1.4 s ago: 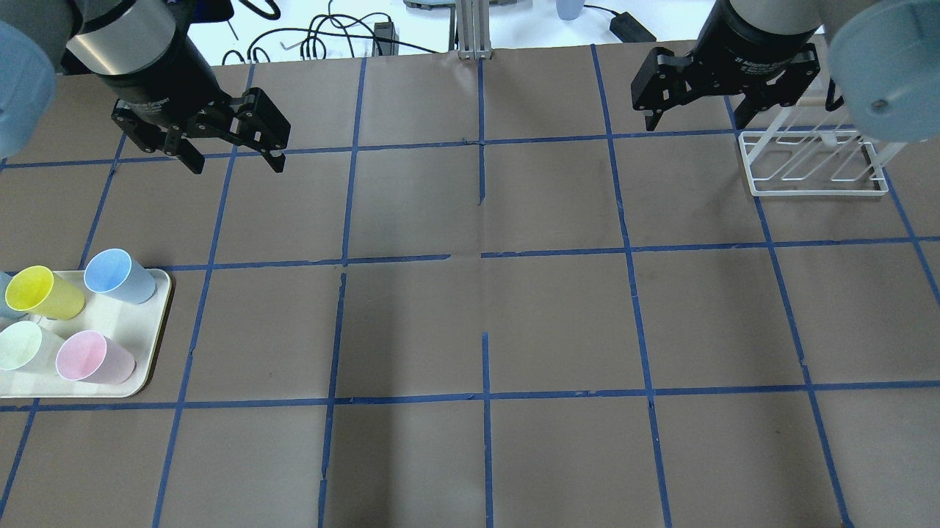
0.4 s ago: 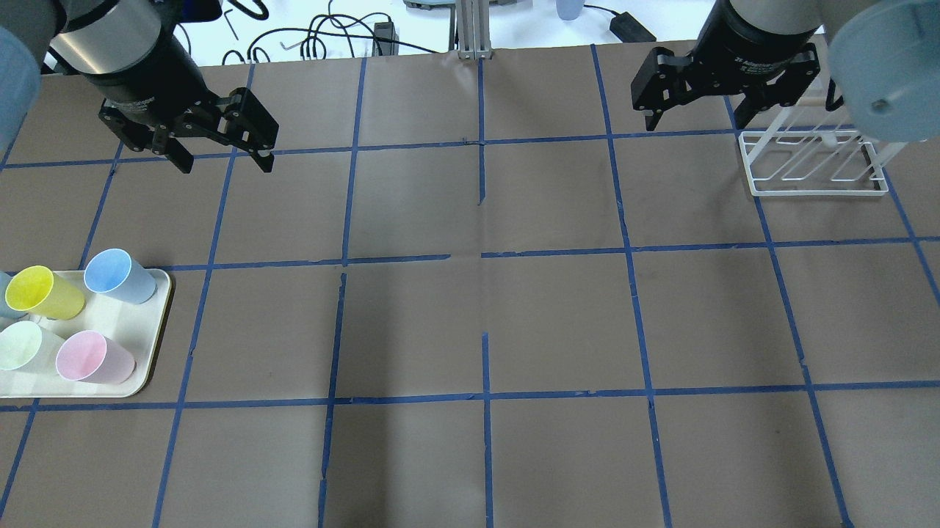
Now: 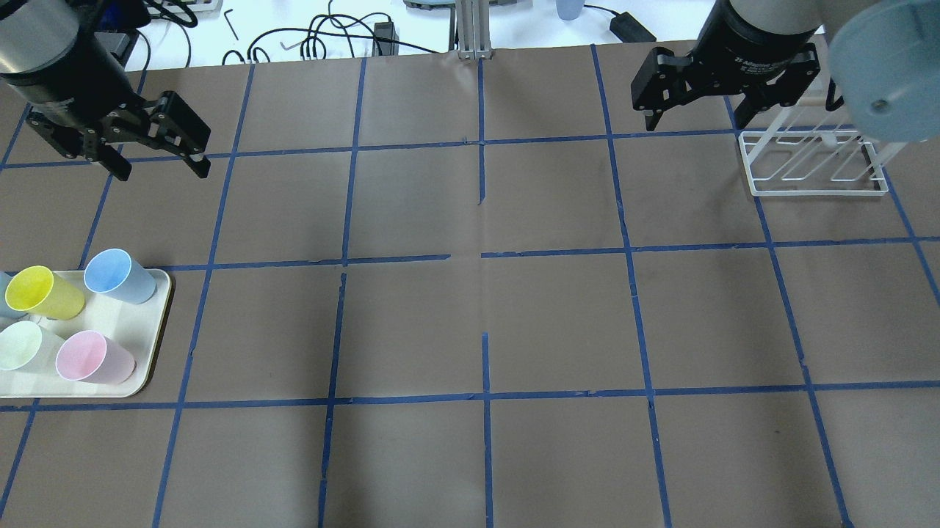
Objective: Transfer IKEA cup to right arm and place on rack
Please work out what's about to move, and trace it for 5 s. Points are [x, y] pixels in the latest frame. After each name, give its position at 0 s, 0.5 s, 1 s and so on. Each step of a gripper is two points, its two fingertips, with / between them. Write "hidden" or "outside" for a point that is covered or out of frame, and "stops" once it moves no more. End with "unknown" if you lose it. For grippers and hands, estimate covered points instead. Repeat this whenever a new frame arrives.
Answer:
robot's left gripper: [132, 176]/[205, 174] [17, 200]/[86, 196] outside outside outside outside outside outside outside outside outside

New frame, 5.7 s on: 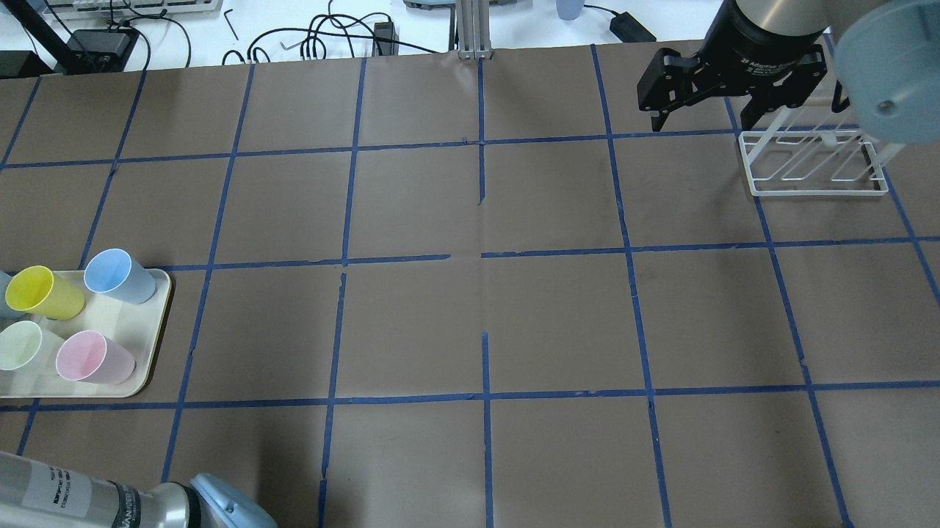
white plastic cup: hidden hidden hidden hidden hidden hidden hidden hidden hidden [357, 153] [435, 139]
robot's left gripper: outside outside outside outside outside outside outside outside [162, 188]/[162, 188] [316, 173]/[316, 172] [416, 166]/[416, 164]
robot's right gripper: [659, 123]/[742, 123] [660, 123]/[742, 123] [660, 122]/[742, 123] [659, 121]/[742, 122] [659, 121]/[741, 122] [659, 121]/[741, 122] [659, 121]/[741, 122] [662, 122]/[745, 123] [665, 143]/[750, 146] [684, 149]/[771, 165] [706, 132]/[784, 173]

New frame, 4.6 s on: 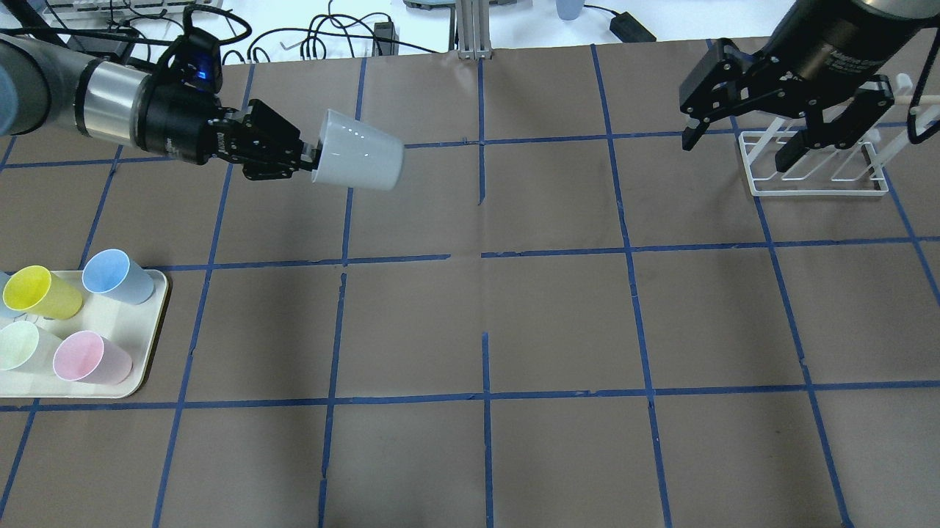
white plastic cup: [357, 153] [454, 136] [540, 104] [575, 119] [610, 135] [626, 143] [630, 142] [631, 140] [632, 139] [631, 135] [631, 131]
robot's left gripper: [340, 171]/[340, 170] [433, 163]/[434, 162] [518, 135]/[518, 134] [569, 159]/[569, 158] [598, 166]/[598, 165] [605, 173]/[605, 172] [608, 173]/[608, 172] [610, 169]/[610, 167] [611, 168]/[611, 167] [611, 169]/[611, 168] [610, 183]/[607, 156]
robot's right gripper: [687, 144]/[773, 165] [712, 129]/[785, 175] [732, 104]/[784, 182] [711, 79]/[747, 179] [703, 88]/[739, 188] [696, 83]/[727, 176] [669, 79]/[699, 172] [634, 91]/[668, 185] [625, 93]/[659, 184] [623, 102]/[648, 172] [624, 100]/[648, 170]

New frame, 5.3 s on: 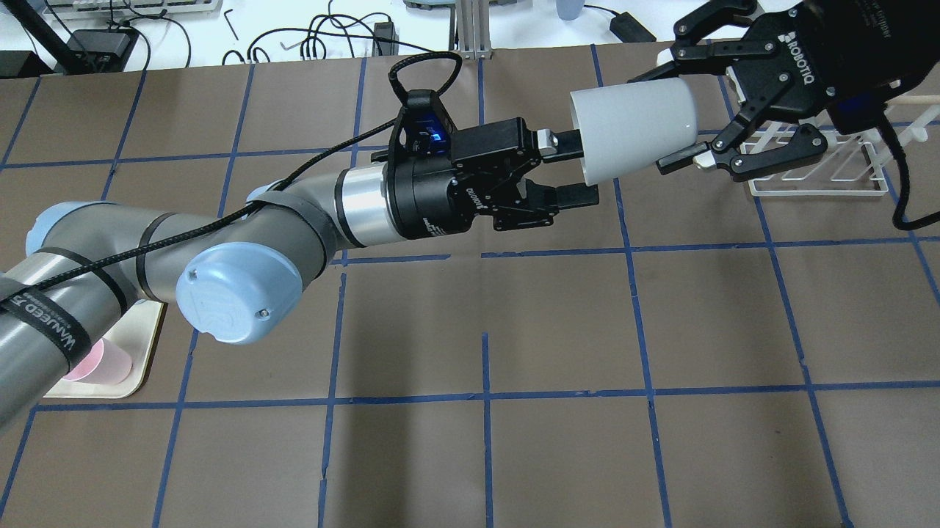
white plastic cup: [633, 128] [667, 118] [722, 133] [777, 159] [813, 153] [826, 133] [848, 128] [848, 122] [840, 131] [830, 142] [813, 155]
robot's left gripper: [601, 193]/[594, 145] [576, 189]/[569, 136] [519, 207]/[523, 162] [437, 234]/[460, 206] [324, 231]/[368, 220] [246, 180]/[307, 182] [226, 164]/[300, 170] [218, 171]/[296, 176] [210, 168]/[287, 170] [195, 159]/[272, 159] [200, 162]/[277, 160]
robot's right gripper: [627, 95]/[652, 165] [658, 83]/[683, 150] [712, 97]/[749, 152] [761, 126]/[813, 163] [794, 131]/[851, 145] [809, 114]/[862, 118] [835, 114]/[885, 113] [837, 106]/[884, 101] [828, 116]/[874, 111] [819, 126]/[863, 120] [815, 127]/[866, 120]

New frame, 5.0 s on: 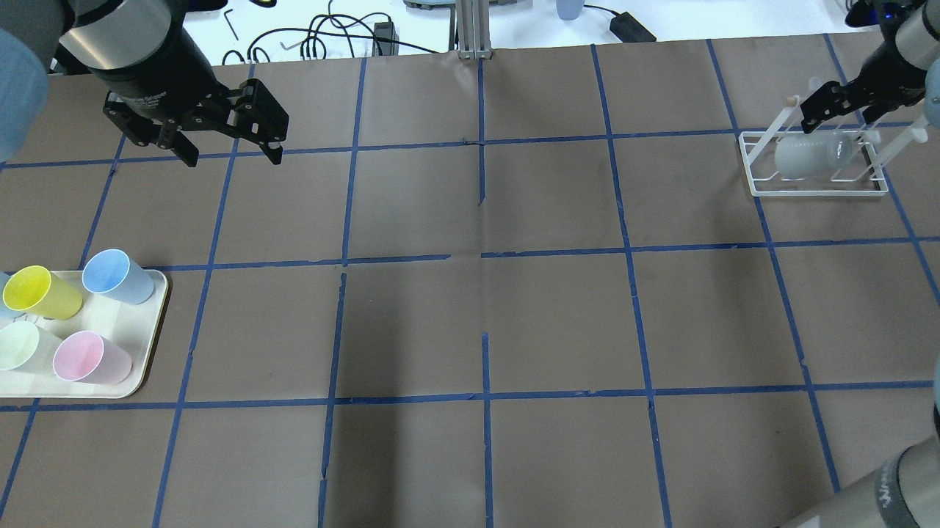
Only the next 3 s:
robot's right gripper: [814, 127]/[867, 119] [820, 128]/[882, 121] [836, 134]/[907, 130] [795, 143]/[874, 141] [669, 157]/[754, 158] [643, 155]/[733, 153] [642, 157]/[731, 154]

